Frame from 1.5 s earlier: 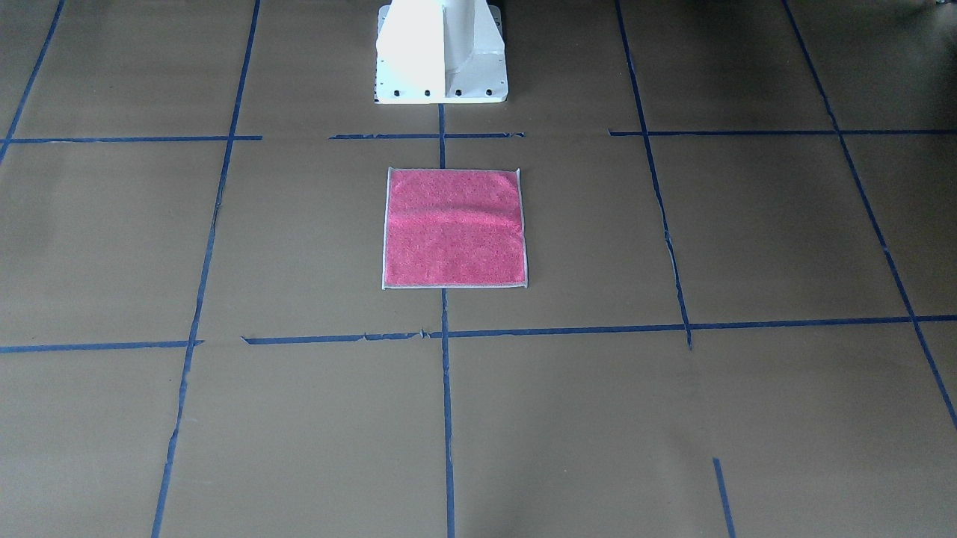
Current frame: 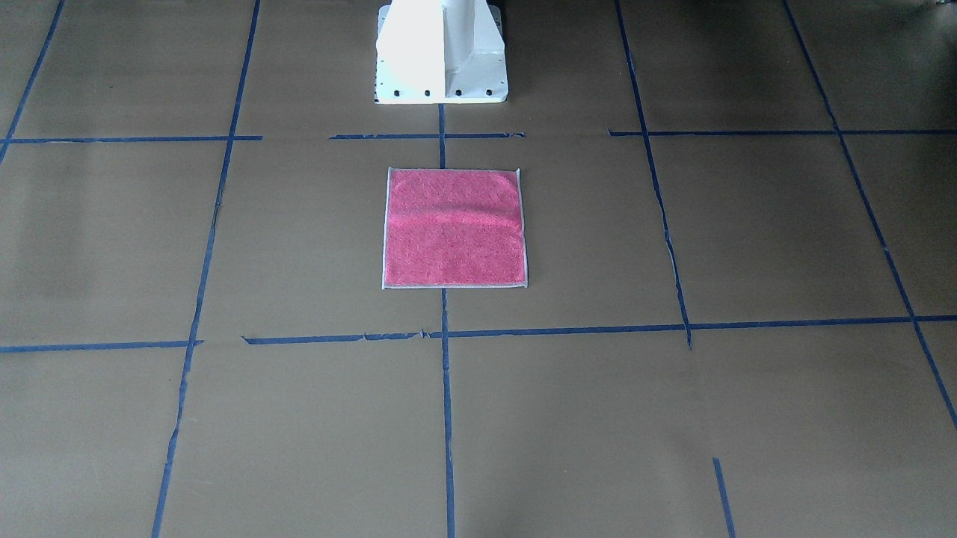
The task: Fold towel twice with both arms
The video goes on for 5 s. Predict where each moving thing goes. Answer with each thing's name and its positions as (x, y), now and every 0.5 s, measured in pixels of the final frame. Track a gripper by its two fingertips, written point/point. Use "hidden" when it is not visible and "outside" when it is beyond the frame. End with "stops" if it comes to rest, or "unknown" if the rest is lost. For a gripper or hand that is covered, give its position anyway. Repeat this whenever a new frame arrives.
robot's left gripper: outside (924, 220)/(861, 195) (768, 195)/(712, 181) (644, 179)/(594, 172) (573, 173)/(538, 174) (541, 181)/(514, 182) (530, 181)/(508, 183) (525, 178)/(503, 179) (523, 176)/(503, 177) stops
robot's right gripper: outside outside (78, 171)/(21, 188) (223, 179)/(172, 189) (323, 172)/(280, 171) (366, 157)/(325, 155) stops

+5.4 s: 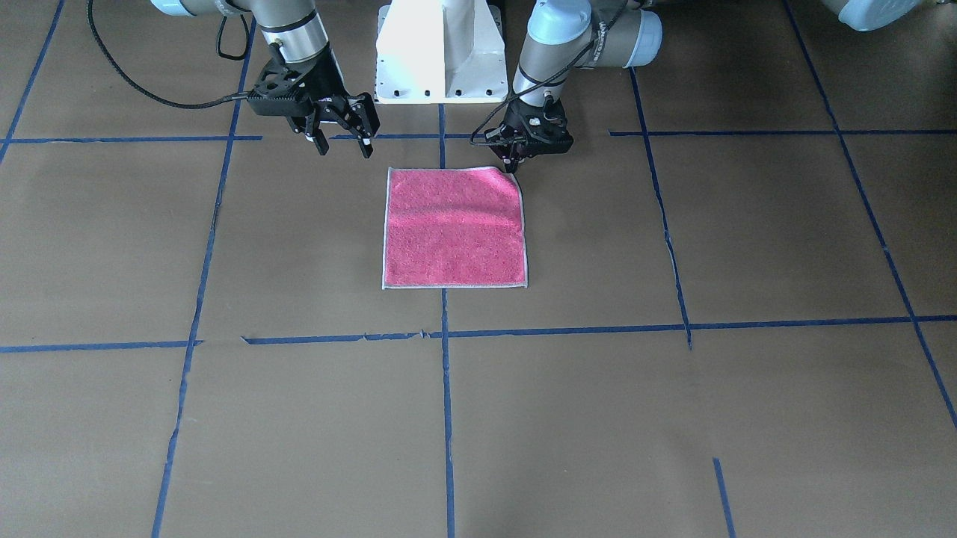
pink and grey towel: (455, 229) (455, 229) (455, 229) (455, 229) (455, 229) (455, 229) (455, 229) (455, 229) (455, 229) (455, 229) (454, 207)
robot's left gripper: (508, 174)/(508, 174) (508, 176)/(508, 176) (510, 178)/(510, 178) (510, 177)/(509, 177) (509, 176)/(509, 176) (509, 175)/(508, 175) (508, 174)/(508, 174) (508, 174)/(508, 174) (509, 174)/(508, 174) (508, 174)/(507, 174) (504, 152)/(504, 152)
robot's right gripper: (370, 154)/(329, 152) (378, 149)/(340, 146) (397, 157)/(367, 150) (401, 161)/(375, 154) (405, 168)/(380, 161) (403, 174)/(381, 167) (404, 175)/(387, 169) (402, 176)/(387, 171) (399, 176)/(390, 173) (396, 175)/(395, 175) (394, 158)/(394, 157)

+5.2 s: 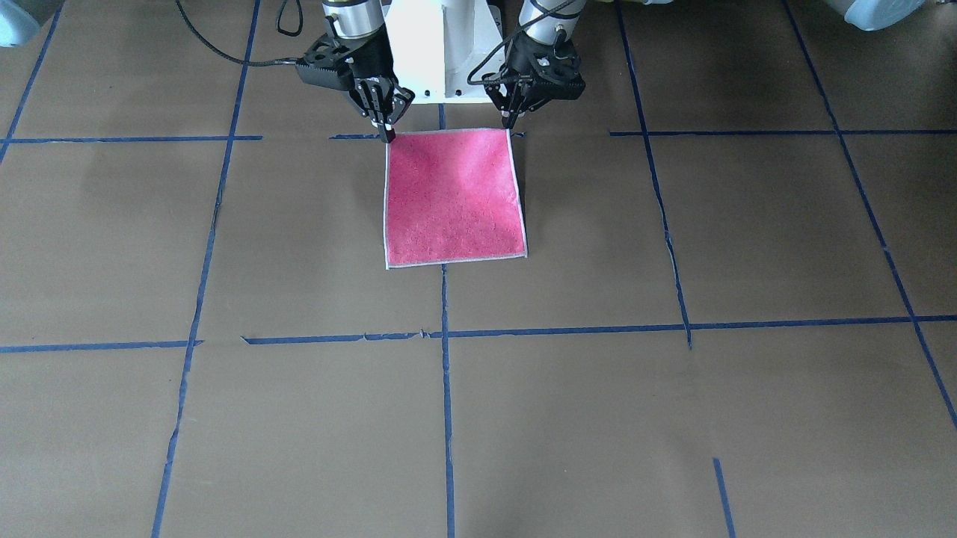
pink and grey towel: (453, 197) (455, 203) (456, 210) (458, 215) (458, 220) stops
robot's left gripper: (505, 130)/(504, 130) (510, 118)/(510, 118) (521, 160)/(521, 160) (520, 187)/(520, 187) (526, 216)/(524, 216) (559, 237)/(528, 241) (562, 222)/(511, 225) (548, 206)/(501, 208) (527, 199)/(502, 203) stops
robot's right gripper: (391, 140)/(391, 140) (386, 134)/(386, 134) (387, 162)/(387, 162) (396, 194)/(396, 194) (392, 214)/(387, 212) (402, 248)/(366, 236) (373, 259)/(317, 248) (296, 263)/(234, 260) (274, 264)/(210, 262) stops

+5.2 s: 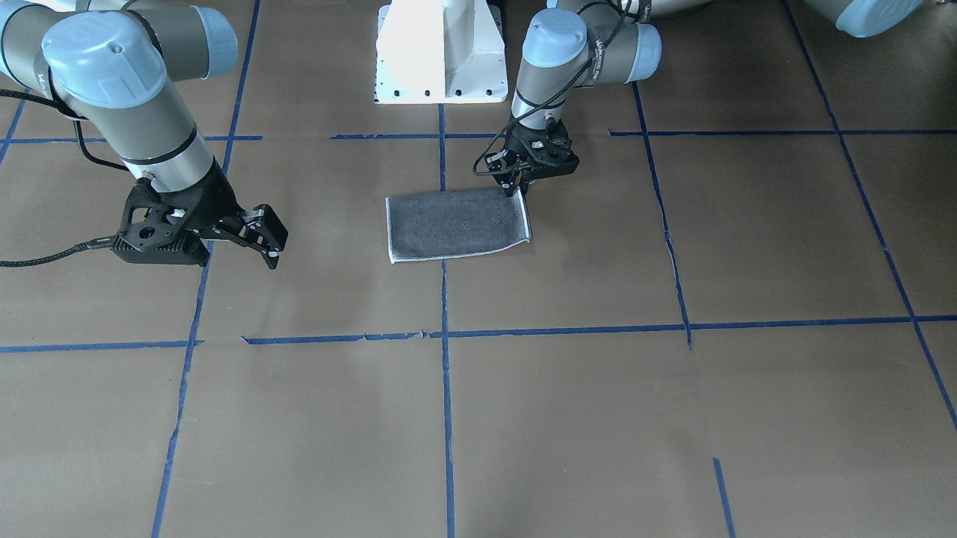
pink and grey towel: (458, 224) (456, 224) (449, 227) (431, 236) (413, 245) stops
robot's left gripper: (521, 195)/(504, 198) (512, 194)/(508, 195) (490, 190)/(490, 191) (430, 197)/(429, 197) (387, 217)/(386, 217) (380, 239)/(379, 239) (406, 248)/(365, 254) (450, 228)/(392, 226) (603, 224)/(544, 212) (834, 236)/(770, 212) outside/(904, 188)
robot's right gripper: (273, 263)/(210, 262) (273, 264)/(209, 262) (265, 266)/(201, 265) (242, 266)/(177, 265) (233, 266)/(168, 264) (233, 266)/(168, 264) (236, 261)/(171, 260) (214, 256)/(148, 258) (84, 255)/(10, 264) outside outside

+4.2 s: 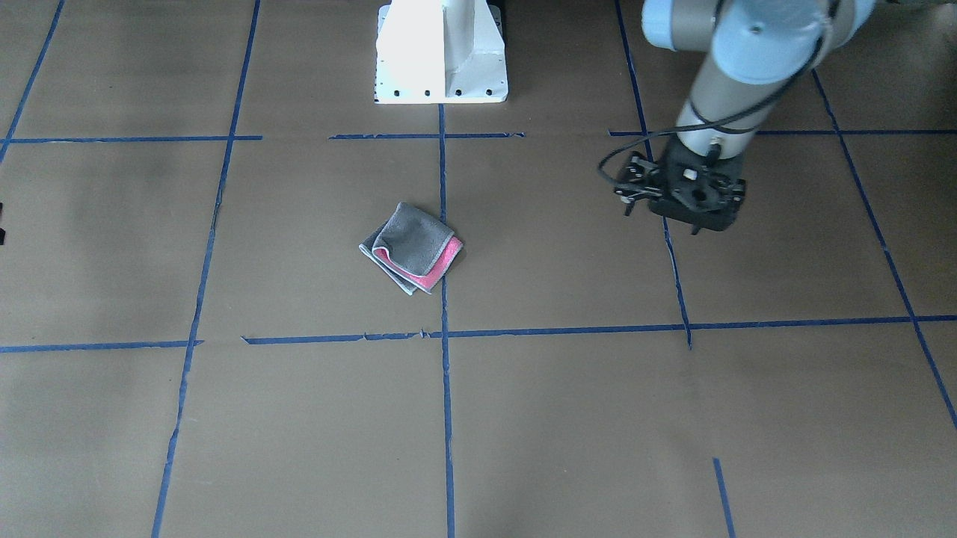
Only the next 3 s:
robot's left gripper: (689, 232)/(628, 214) (910, 227)/(845, 204) outside/(933, 177) outside stops
robot's right gripper: (3, 242)/outside outside outside outside stops

